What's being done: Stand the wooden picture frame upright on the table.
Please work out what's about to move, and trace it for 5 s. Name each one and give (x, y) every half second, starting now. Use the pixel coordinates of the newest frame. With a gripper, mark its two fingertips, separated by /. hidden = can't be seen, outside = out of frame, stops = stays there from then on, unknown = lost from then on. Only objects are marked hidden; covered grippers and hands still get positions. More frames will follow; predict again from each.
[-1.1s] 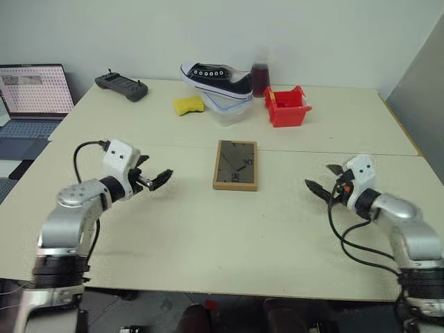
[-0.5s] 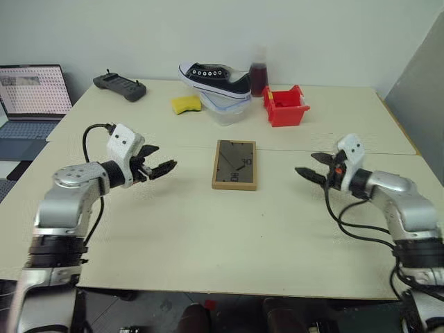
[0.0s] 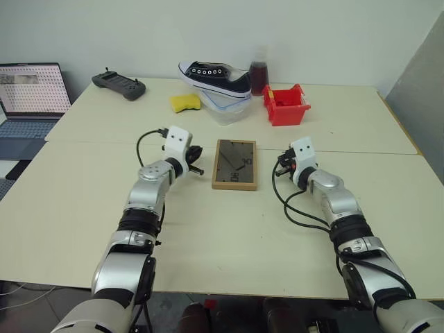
wooden picture frame: (235, 165) (232, 168) (234, 186) (233, 195) (229, 196) (223, 196) (224, 192) (224, 168) (228, 149) (233, 156) (239, 163)
left gripper: (202, 148)/(197, 147) (212, 169)/(207, 167) (204, 197)/(199, 195) (197, 199)/(191, 197) (209, 197)/(203, 198) (228, 206)/(222, 209) (230, 211)/(224, 214) (222, 193)/(216, 196) (225, 177)/(219, 180) (228, 182)/(223, 186) (233, 189)/(227, 192)
right gripper: (279, 158)/(285, 152) (255, 170)/(260, 169) (259, 191)/(264, 190) (267, 196)/(273, 195) (260, 190)/(265, 189) (246, 190)/(251, 190) (254, 183)/(259, 181) (254, 158)/(259, 151) (219, 151)/(232, 130) (226, 148)/(236, 142) (243, 140)/(244, 155)

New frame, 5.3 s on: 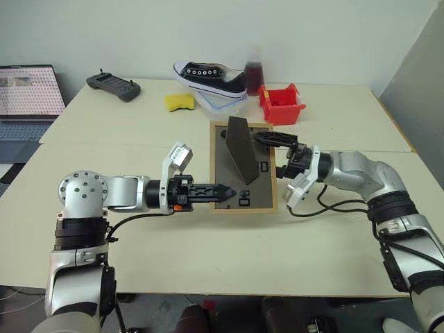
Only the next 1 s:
wooden picture frame: (243, 167) (245, 171) (246, 176)
left gripper: (236, 192)/(230, 196) (238, 195)/(231, 199) (201, 180)/(183, 172)
right gripper: (253, 136)/(248, 164) (253, 151)/(251, 168) (255, 164)/(250, 177)

